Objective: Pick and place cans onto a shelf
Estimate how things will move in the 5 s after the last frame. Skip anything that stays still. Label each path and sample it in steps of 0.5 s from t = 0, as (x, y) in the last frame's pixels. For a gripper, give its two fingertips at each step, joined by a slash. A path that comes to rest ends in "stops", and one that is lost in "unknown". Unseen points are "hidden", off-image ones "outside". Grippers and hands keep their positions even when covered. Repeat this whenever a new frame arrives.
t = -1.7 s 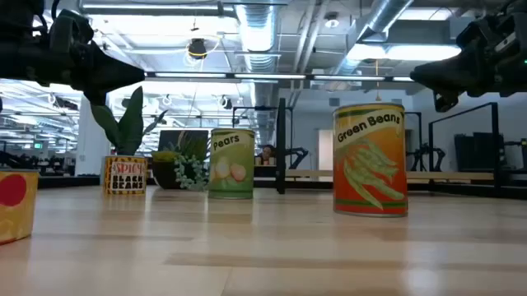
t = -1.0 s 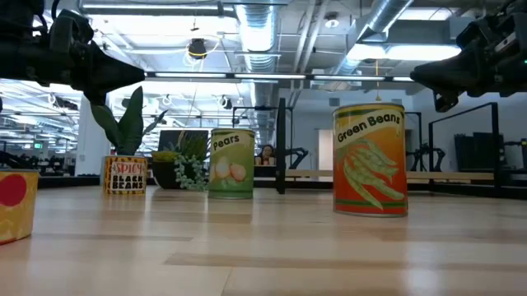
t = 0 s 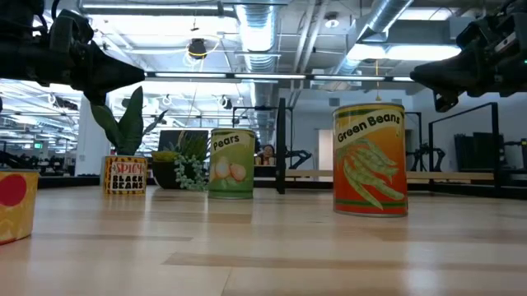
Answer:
green pears can: (231, 164) (231, 164) (231, 164) (231, 164) (231, 164) (231, 164) (231, 164) (231, 164) (234, 156) (241, 138) (249, 120)
robot's left gripper: (145, 79)/(144, 77) (144, 80)/(144, 76) (144, 81)/(144, 76) (145, 69)/(145, 64) (156, 47)/(157, 42) (221, 79)/(223, 77) (224, 119)/(225, 118) (220, 132)/(226, 128) (218, 140)/(224, 137) (221, 138)/(223, 136) (229, 128)/(229, 128)
robot's right gripper: (416, 72)/(411, 78) (416, 66)/(411, 73) (416, 61)/(412, 71) (406, 60)/(404, 69) (405, 71)/(404, 79) (411, 55)/(408, 64) (469, 91)/(467, 101) (476, 94)/(473, 104) stops

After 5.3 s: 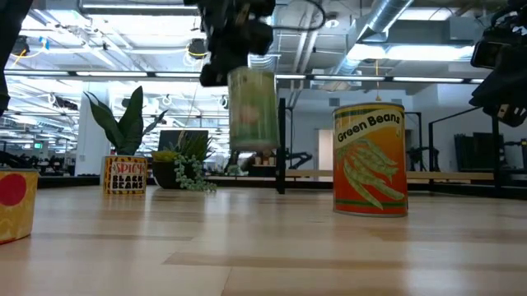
green pears can: (253, 109) (311, 81) (325, 115) (323, 125) (316, 133) (310, 141) stops
robot's left gripper: (244, 89)/(244, 89) (295, 63)/(295, 63) (310, 95)/(310, 95) (310, 101)/(310, 101) (307, 110)/(307, 110) (304, 114)/(304, 114) (303, 114)/(303, 114) (300, 115)/(303, 115) (314, 87)/(317, 84) (229, 31)/(229, 25) outside

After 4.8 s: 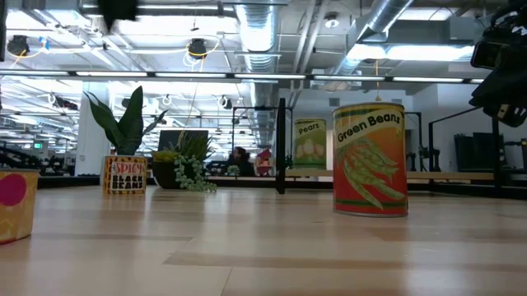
pink and teal chicken soup can: hidden hidden hidden (50, 162) (51, 162) (76, 163) (117, 165) (158, 167) (175, 168) (175, 168) (213, 168)
robot's left gripper: (103, 34)/(102, 28) outside outside outside outside outside (134, 191)/(134, 191) (135, 131)/(135, 131) (126, 139)/(126, 139) (143, 150)/(143, 150) (183, 175)/(183, 175)

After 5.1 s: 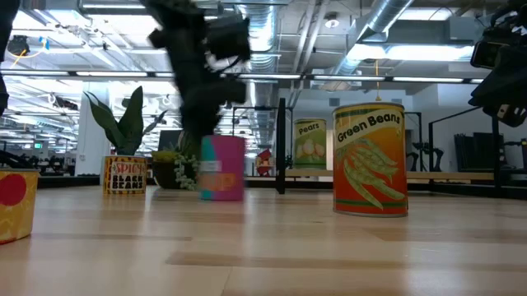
pink and teal chicken soup can: (222, 168) (266, 167) (301, 168) (326, 173) (351, 178) stops
robot's left gripper: (217, 162)/(217, 162) (172, 154)/(172, 154) (225, 141)/(225, 141) (227, 145)/(227, 145) (250, 143)/(250, 143) (251, 146)/(251, 146) (246, 148)/(246, 148) stops
robot's right gripper: (474, 92)/(470, 101) (474, 92)/(470, 101) (474, 92)/(470, 101) (471, 94)/(468, 103) (438, 95)/(436, 103) (409, 144)/(413, 150) (387, 127)/(392, 138) (379, 133)/(395, 155) (376, 134)/(392, 154) (374, 133)/(390, 154) (377, 140)/(394, 160)

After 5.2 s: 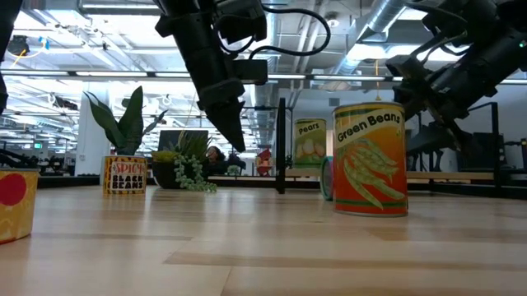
robot's left gripper: (242, 151)/(242, 151) (242, 151)/(242, 151) (242, 151)/(242, 151) (240, 153)/(240, 153) (233, 157)/(233, 157) (231, 157)/(231, 157) (231, 157)/(231, 157) (218, 161)/(218, 161) (190, 98)/(189, 98) (174, 73)/(174, 73) (169, 83)/(169, 83)
robot's right gripper: (375, 140)/(393, 161) (366, 128)/(383, 150) (354, 115)/(369, 138) (349, 112)/(365, 136) (354, 130)/(373, 152) (353, 133)/(373, 155) (354, 132)/(374, 154) (300, 19)/(306, 49) (316, 69)/(332, 91) (364, 141)/(385, 160) (360, 141)/(379, 166)

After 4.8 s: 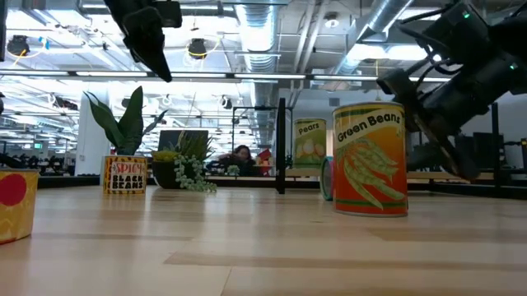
pink and teal chicken soup can: (351, 178) (352, 178) (343, 166) (382, 108) (392, 113) (401, 131) (401, 143) (396, 148) stops
robot's right gripper: (365, 148)/(384, 172) (364, 146)/(375, 162) (358, 133)/(358, 133) (390, 70)/(390, 70) (395, 83)/(395, 83) (401, 113)/(401, 113) (400, 131)/(400, 131) (387, 126)/(392, 127) (362, 94)/(369, 98) (364, 38)/(368, 50) (340, 59)/(345, 70)

